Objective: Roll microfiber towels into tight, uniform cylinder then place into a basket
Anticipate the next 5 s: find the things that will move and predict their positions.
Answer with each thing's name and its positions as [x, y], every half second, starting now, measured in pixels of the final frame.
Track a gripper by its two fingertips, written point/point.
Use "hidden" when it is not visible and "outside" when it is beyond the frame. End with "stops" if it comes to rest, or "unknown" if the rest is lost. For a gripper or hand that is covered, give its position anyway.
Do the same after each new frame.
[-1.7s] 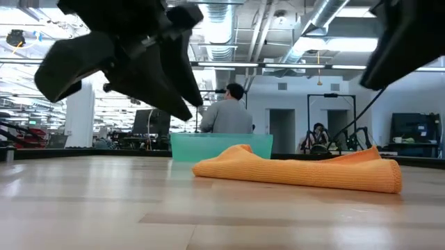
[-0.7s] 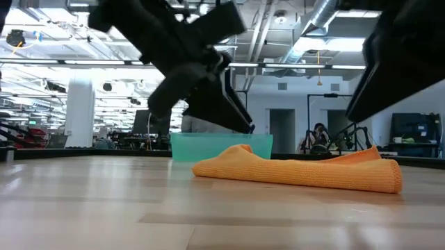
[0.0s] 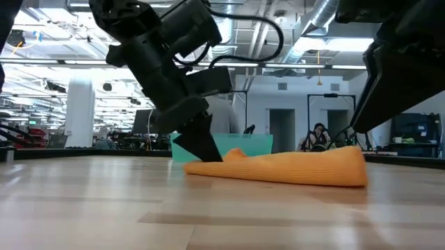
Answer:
orange microfiber towel: [282, 167] [267, 167] [253, 167] [250, 167] [250, 167] [249, 165] [242, 163] [231, 165] stops
robot's left gripper: [221, 165]/[222, 168] [183, 182]/[188, 183] [192, 160]/[193, 161] [229, 140]/[227, 145] [249, 139]/[244, 141] [236, 166]/[238, 169] [230, 165]/[232, 169] [226, 144]/[226, 148] [189, 87]/[186, 90] [188, 129]/[184, 137] [196, 133]/[192, 139]
robot's right gripper: [357, 131]/[354, 127] [357, 131]/[353, 126] [347, 132]/[345, 127] [351, 127]/[348, 124] [363, 121]/[359, 121] [360, 121]/[356, 121] [359, 122]/[354, 120] [330, 124]/[327, 119] [301, 66]/[299, 61] [306, 122]/[303, 115] [272, 91]/[268, 88]

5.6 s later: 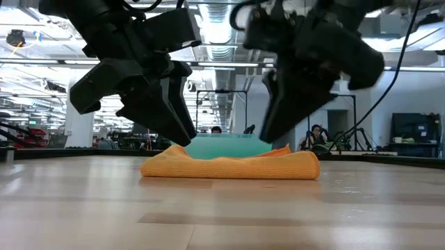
orange microfiber towel: [231, 165] [231, 165] [235, 166] [241, 167] stops
robot's left gripper: [194, 136]/[188, 143] [197, 141]/[190, 147] [198, 150]/[190, 155] [192, 164]/[183, 171] [191, 158]/[182, 165] [186, 115]/[179, 122] [165, 82]/[156, 91] [162, 104]/[149, 113] [161, 108]/[147, 116] [169, 121]/[157, 130] [175, 144]/[162, 153]
robot's right gripper: [265, 140]/[260, 138] [280, 156]/[277, 153] [297, 170]/[294, 167] [308, 179]/[303, 175] [308, 166]/[303, 163] [319, 85]/[313, 85] [337, 52]/[329, 51] [299, 117]/[293, 110] [304, 131]/[294, 123] [314, 165]/[301, 151] [313, 166]/[304, 153]

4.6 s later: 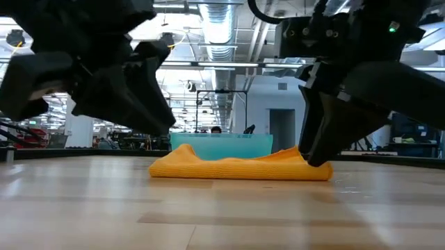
orange microfiber towel: [241, 166] [241, 166] [244, 166] [244, 165] [241, 166] [228, 156] [210, 154] [188, 157] [177, 153] stops
robot's left gripper: [173, 123]/[162, 133] [180, 156]/[168, 167] [179, 173]/[171, 183] [178, 180]/[172, 186] [176, 180]/[175, 181] [131, 162]/[129, 162] [109, 145]/[107, 145] [112, 144]/[111, 144] [114, 144]/[113, 143] [118, 143]/[117, 143] [119, 143]/[114, 143]
robot's right gripper: [312, 164]/[302, 151] [314, 166]/[304, 153] [316, 168]/[306, 155] [318, 183]/[311, 173] [318, 180]/[317, 180] [326, 151]/[325, 152] [304, 141]/[304, 141] [264, 140]/[265, 140] [255, 150]/[256, 150] [245, 148]/[245, 149] [247, 149]/[247, 149]

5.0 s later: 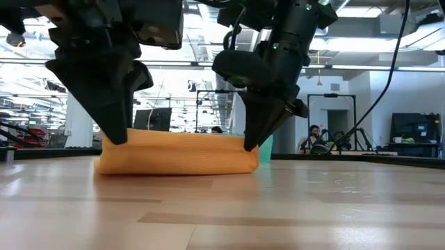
orange microfiber towel: [177, 153] [178, 152] [182, 157] [182, 159] [176, 160] [164, 157] [160, 154] [160, 155] [161, 161] stops
robot's left gripper: [119, 143]/[114, 143] [119, 127]/[111, 129] [130, 115]/[126, 119] [127, 166]/[119, 171] [125, 174]/[116, 179] [128, 171]/[118, 177] [126, 105]/[117, 109] [171, 126]/[166, 133] [141, 157]/[137, 162] [131, 173]/[126, 179] [112, 182]/[103, 190]
robot's right gripper: [247, 149]/[247, 149] [247, 149]/[247, 149] [248, 149]/[248, 149] [248, 149]/[248, 149] [241, 149]/[242, 150] [228, 166]/[229, 166] [229, 166]/[229, 166] [228, 166]/[229, 167] [228, 166]/[229, 167] [223, 165]/[229, 168] [236, 121]/[244, 126]

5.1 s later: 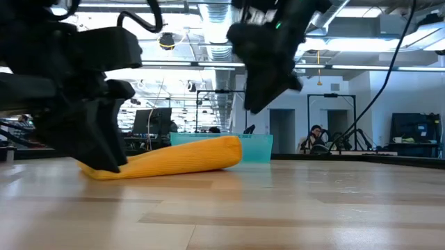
orange microfiber towel: [163, 159] [156, 160] [140, 162] [136, 165] [129, 166] [134, 168] [131, 165] [129, 165] [125, 166] [121, 163] [122, 163]
robot's left gripper: [106, 183]/[96, 191] [75, 190]/[56, 200] [50, 196]/[23, 207] [52, 193]/[27, 204] [56, 177]/[33, 185] [57, 175]/[34, 183] [51, 177]/[26, 185] [51, 177]/[27, 185] [51, 177]/[27, 185] [51, 177]/[28, 185] [60, 174]/[25, 187]
robot's right gripper: [244, 110]/[251, 114] [250, 104]/[250, 103] [208, 132]/[206, 125] [207, 150]/[208, 146] [215, 159]/[216, 156] [220, 178]/[221, 175] [239, 133]/[240, 131] [184, 117]/[184, 115] [201, 162]/[202, 161] [200, 186]/[201, 186] [208, 184]/[208, 184]

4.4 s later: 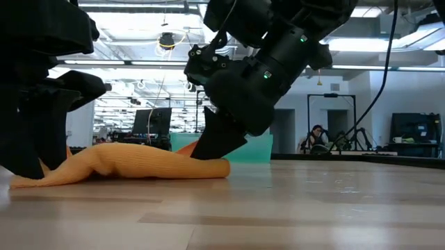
orange microfiber towel: [121, 162] [122, 163] [123, 164] [124, 165] [125, 165] [126, 165] [119, 166] [112, 167] [105, 167] [100, 168] [100, 168]
robot's left gripper: [51, 177]/[28, 184] [57, 175]/[25, 186] [63, 128]/[32, 131] [136, 112]/[119, 120] [155, 143]/[146, 151] [138, 171]/[138, 171] [134, 177]/[134, 177] [126, 181]/[126, 181] [89, 197]/[89, 197] [87, 197]/[87, 197] [90, 195]/[90, 195]
robot's right gripper: [198, 191]/[198, 191] [208, 184]/[208, 184] [208, 184]/[208, 184] [208, 184]/[208, 184] [208, 184]/[208, 184] [208, 184]/[208, 184] [211, 175]/[214, 173] [250, 86]/[250, 86] [235, 107]/[232, 102] [213, 103]/[206, 94] [189, 174]/[182, 149]

